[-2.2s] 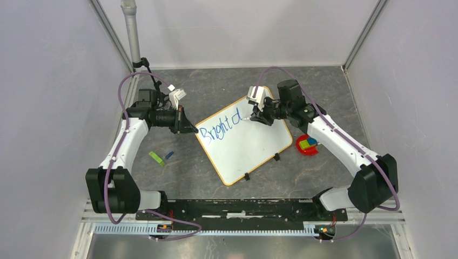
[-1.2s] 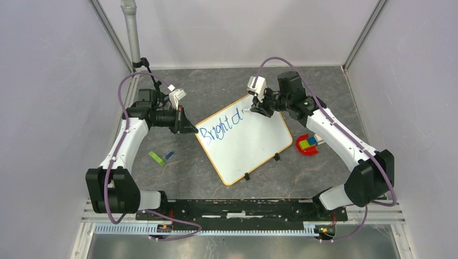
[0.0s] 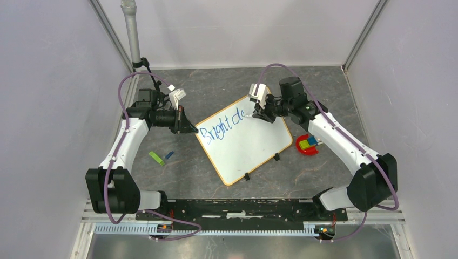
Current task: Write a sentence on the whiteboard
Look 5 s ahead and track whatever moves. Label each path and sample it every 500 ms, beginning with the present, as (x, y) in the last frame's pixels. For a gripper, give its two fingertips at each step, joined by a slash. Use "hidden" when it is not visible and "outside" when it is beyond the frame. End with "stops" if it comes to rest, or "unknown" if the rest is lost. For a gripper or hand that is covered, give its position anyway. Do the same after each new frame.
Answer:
white marker with blue tip: (254, 116) (254, 112) (254, 111) (255, 110) (255, 109) (256, 110) (258, 110) (259, 105) (260, 108) (261, 118) (259, 114)
robot's right gripper: (254, 114)/(254, 113) (254, 110)/(254, 109) (255, 113)/(256, 112) (256, 108)/(256, 106) (255, 107)/(255, 106) (256, 107)/(256, 106) (257, 111)/(258, 109) (258, 101)/(259, 100) (260, 106)/(260, 104) (260, 118)/(261, 117) (257, 110)/(258, 109)

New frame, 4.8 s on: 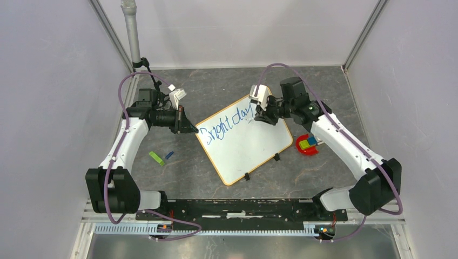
white marker with blue tip: (256, 119) (267, 102) (266, 102) (264, 102) (262, 107) (266, 109) (266, 114) (263, 119) (255, 127) (249, 137) (247, 149)
robot's left gripper: (198, 131)/(198, 131) (198, 131)/(198, 131) (198, 131)/(198, 131) (198, 131)/(198, 131) (198, 131)/(198, 131) (198, 131)/(198, 131) (199, 130)/(199, 130) (201, 127)/(201, 127) (195, 128)/(200, 131) (188, 130)/(196, 134) (196, 131)/(203, 135)
robot's right gripper: (255, 117)/(256, 116) (266, 101)/(267, 100) (265, 101)/(266, 100) (263, 101)/(264, 100) (261, 106)/(261, 105) (266, 108)/(266, 107) (264, 114)/(265, 113) (263, 118)/(263, 117) (255, 124)/(255, 123) (246, 140)/(247, 138) (246, 148)/(246, 146)

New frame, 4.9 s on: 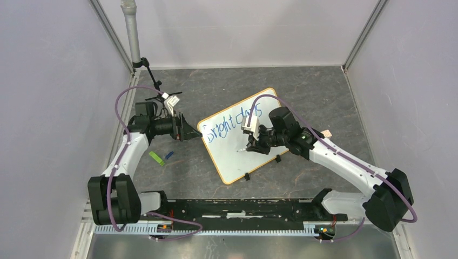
white marker with blue tip: (247, 149) (245, 148) (244, 149) (241, 150) (239, 151) (238, 153) (237, 153) (239, 152) (241, 152) (242, 152) (243, 155)
robot's left gripper: (195, 131)/(202, 134) (203, 132)/(208, 135) (205, 133)/(207, 134) stops
robot's right gripper: (247, 148)/(247, 147) (244, 147)/(244, 146) (243, 147)/(243, 146) (240, 150)/(240, 149) (240, 149)/(240, 148) (238, 150)/(239, 149) (236, 152)/(236, 151) (239, 155)/(239, 154) (240, 152)/(240, 151) (240, 148)/(240, 146) (243, 154)/(243, 152)

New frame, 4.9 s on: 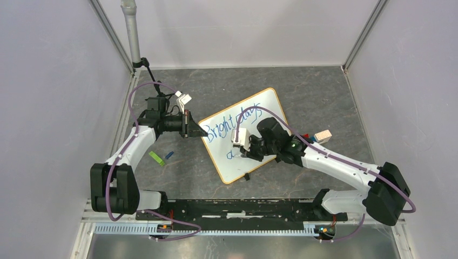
white marker with blue tip: (243, 155) (243, 149) (242, 143) (244, 148) (247, 153) (245, 146) (247, 145) (250, 150) (252, 154) (253, 149) (253, 146)
robot's right gripper: (242, 154)/(243, 152) (244, 149)/(244, 147) (242, 142)/(242, 140) (243, 146)/(243, 144) (246, 152)/(246, 151) (244, 145)/(244, 144) (246, 143)/(246, 142) (249, 148)/(249, 147) (251, 153)/(251, 152) (253, 148)/(253, 146) (250, 146)/(251, 145)

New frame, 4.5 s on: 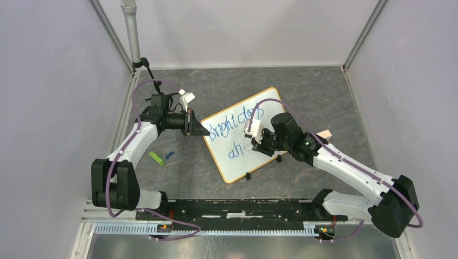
white marker with blue tip: (253, 148) (253, 146) (253, 143) (253, 142) (253, 145) (256, 146) (260, 141) (259, 139) (256, 139) (260, 143) (263, 140)
robot's right gripper: (253, 148)/(253, 146) (250, 146)/(251, 144) (255, 142)/(255, 141) (252, 140)/(252, 139) (252, 146)/(252, 145) (256, 147)/(256, 145) (260, 139)/(261, 138) (258, 137)/(258, 136) (256, 138)/(256, 137) (259, 143)/(259, 142) (261, 138)/(262, 137)

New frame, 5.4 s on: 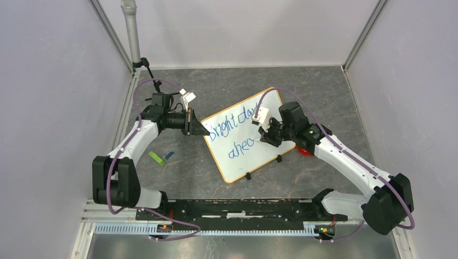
white marker with blue tip: (263, 139) (265, 141) (266, 137) (265, 134) (265, 138) (267, 138) (267, 124) (268, 128) (270, 134) (271, 137) (273, 136)
robot's right gripper: (261, 138)/(262, 137) (264, 142)/(264, 141) (266, 135)/(266, 134) (264, 133)/(264, 132) (264, 140)/(265, 139) (267, 136)/(267, 135) (266, 122)/(266, 121) (266, 126)/(267, 125) (268, 137)/(269, 136) (270, 136)/(270, 134) (272, 136)/(272, 135)

